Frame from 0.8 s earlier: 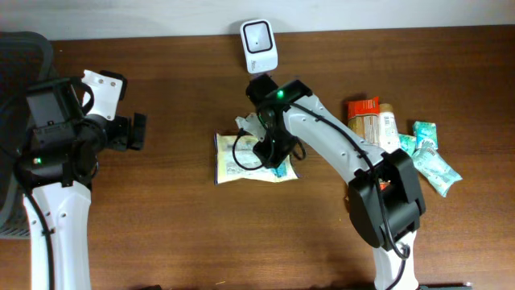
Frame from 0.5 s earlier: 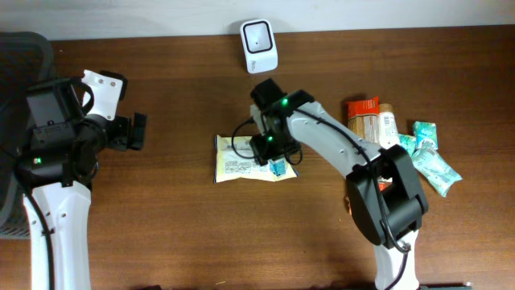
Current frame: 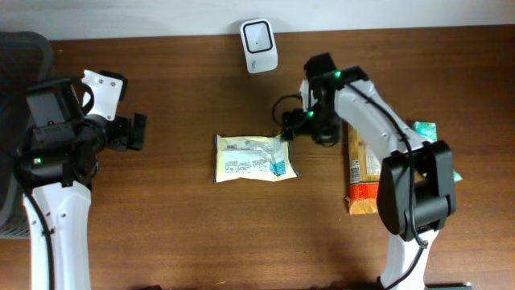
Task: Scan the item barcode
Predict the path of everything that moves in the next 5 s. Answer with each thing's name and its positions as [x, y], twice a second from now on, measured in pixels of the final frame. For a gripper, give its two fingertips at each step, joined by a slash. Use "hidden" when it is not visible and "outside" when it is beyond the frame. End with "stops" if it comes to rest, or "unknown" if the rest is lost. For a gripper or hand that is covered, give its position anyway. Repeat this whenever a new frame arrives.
pale yellow snack packet: [255, 159] [245, 161] [241, 157] [262, 111] [314, 96] [307, 68] hidden [264, 23] [264, 23] [259, 26] [247, 36]
right gripper: [286, 139]/[290, 122] [262, 166]/[272, 164] [263, 154]/[269, 152] [281, 116]/[283, 111] [329, 103]/[330, 99] [310, 74]/[311, 69] outside [269, 19]/[273, 20] [268, 19]/[272, 20] [263, 21]/[267, 23] [247, 35]/[251, 36]

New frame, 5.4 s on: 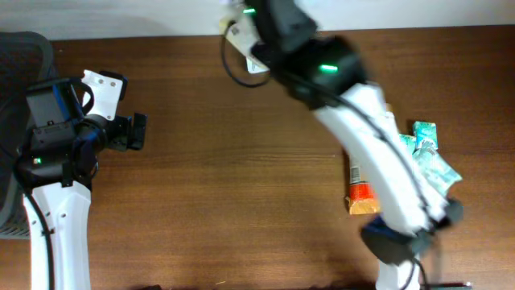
pale yellow snack packet: [256, 31] [311, 84] [366, 137] [385, 155] stops
left gripper: [140, 115]/[137, 148] [140, 115]/[137, 148] [140, 115]/[137, 148] [140, 115]/[137, 148] [140, 115]/[137, 148] [140, 115]/[137, 148] [140, 115]/[137, 148] [148, 132]/[144, 165] [162, 159]/[155, 193] [157, 170]/[182, 195] [143, 175]/[191, 188]
right gripper: [254, 32]/[258, 29] [304, 60]/[305, 51] [354, 87]/[352, 73] [349, 134]/[341, 115] [362, 129]/[358, 98] [358, 146]/[389, 125] [341, 176]/[388, 163] [335, 184]/[379, 171] stops

